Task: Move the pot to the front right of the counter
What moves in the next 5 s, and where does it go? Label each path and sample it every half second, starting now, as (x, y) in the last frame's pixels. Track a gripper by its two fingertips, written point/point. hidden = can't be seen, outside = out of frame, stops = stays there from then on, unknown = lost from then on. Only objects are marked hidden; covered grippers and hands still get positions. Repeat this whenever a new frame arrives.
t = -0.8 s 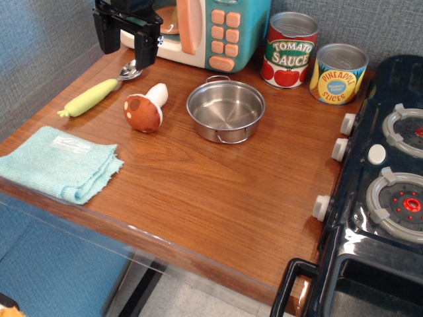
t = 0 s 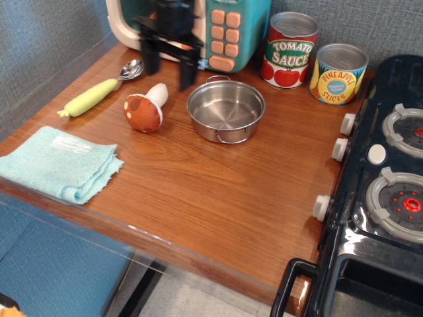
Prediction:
small steel pot: (226, 111) (226, 111) (226, 111) (236, 115) (240, 127) (235, 153) (230, 179) (233, 188) (236, 198) (237, 201) (237, 201)
black gripper: (151, 73)/(185, 89) (170, 84)/(204, 101) (183, 100)/(210, 114) (197, 99)/(212, 108) (204, 108)/(211, 113) (200, 129)/(208, 135) (196, 151)/(205, 157) (197, 148)/(211, 163) (199, 145)/(218, 169) (192, 145)/(220, 173) (180, 148)/(221, 175)

